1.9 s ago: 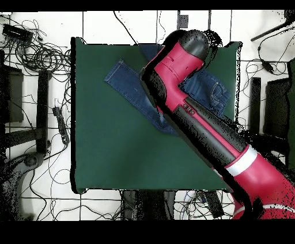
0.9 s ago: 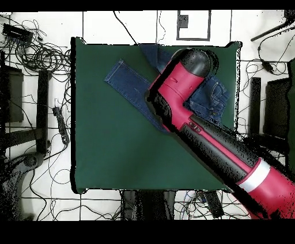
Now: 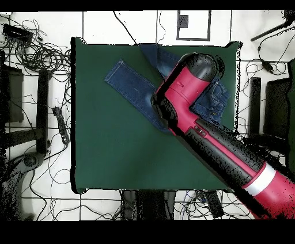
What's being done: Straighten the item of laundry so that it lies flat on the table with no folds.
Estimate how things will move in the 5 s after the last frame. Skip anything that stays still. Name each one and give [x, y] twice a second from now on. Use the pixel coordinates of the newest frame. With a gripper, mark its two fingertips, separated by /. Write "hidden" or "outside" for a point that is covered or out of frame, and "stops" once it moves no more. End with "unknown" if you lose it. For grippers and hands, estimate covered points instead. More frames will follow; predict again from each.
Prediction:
gripper: [196, 85]/[189, 91] [205, 89]/[197, 95] [214, 93]/[206, 99] [212, 92]/[204, 99] [202, 95]/[195, 102] [201, 96]/[194, 103] [206, 101]/[199, 108] [209, 105]/[202, 111] [208, 104]/[201, 112] [207, 113]/[201, 120] [209, 115]/[203, 121]

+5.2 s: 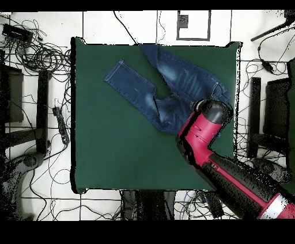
blue jeans: [173, 92] [173, 92] [174, 92] [175, 91] [175, 91] [177, 91] [182, 93] stops
gripper: [210, 115]/[204, 121] [212, 116]/[206, 122] [213, 113]/[207, 119] [211, 114]/[211, 114] [211, 114]/[211, 114] [214, 114]/[214, 115] [224, 118]/[223, 118] [225, 119]/[225, 119] [224, 118]/[224, 119] [228, 115]/[222, 121] [229, 114]/[222, 120]

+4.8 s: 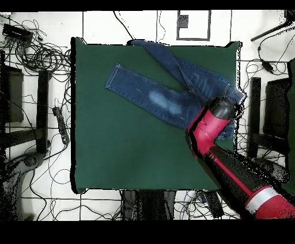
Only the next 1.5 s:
gripper: [229, 114]/[223, 120] [226, 114]/[219, 119] [219, 109]/[212, 114] [215, 97]/[207, 102]

